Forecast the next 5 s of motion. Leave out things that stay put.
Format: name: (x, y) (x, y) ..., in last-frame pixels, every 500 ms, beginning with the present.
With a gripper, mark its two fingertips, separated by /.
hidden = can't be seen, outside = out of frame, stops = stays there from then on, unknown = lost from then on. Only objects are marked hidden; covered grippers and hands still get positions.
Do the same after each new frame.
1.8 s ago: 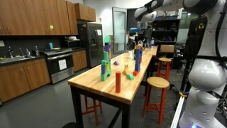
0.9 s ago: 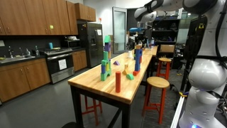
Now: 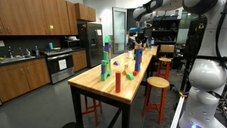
orange wooden block: (139, 46) (137, 41) (136, 39) (137, 42) (135, 43) (135, 42) (134, 43) (134, 44) (131, 47) (130, 50) (129, 53)
gripper: (142, 48)/(139, 48) (141, 44)/(138, 44) (139, 40)/(136, 39) (140, 41)/(136, 41) (137, 44)/(133, 44) (136, 42)/(132, 42) (135, 43)/(132, 43) (135, 43)/(131, 44) (132, 46)/(129, 47) (130, 50)/(127, 51) (130, 52)/(127, 53)

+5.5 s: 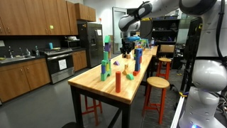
orange wooden block: (128, 56) (127, 62) (125, 63) (124, 67) (123, 73) (122, 76) stops
gripper: (128, 55)/(126, 56) (127, 62)/(124, 63) (126, 64)/(124, 64) (123, 65)/(121, 66) (123, 66)/(121, 67) (123, 66)/(120, 67) (124, 65)/(120, 67) (125, 63)/(120, 65) (130, 55)/(124, 57) (132, 51)/(126, 53) (133, 52)/(128, 55)

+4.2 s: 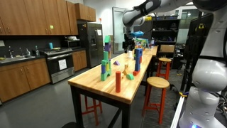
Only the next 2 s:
gripper: (131, 52)/(125, 54) (132, 52)/(127, 54) (133, 52)/(128, 55) (136, 49)/(132, 53) (141, 42)/(137, 46)

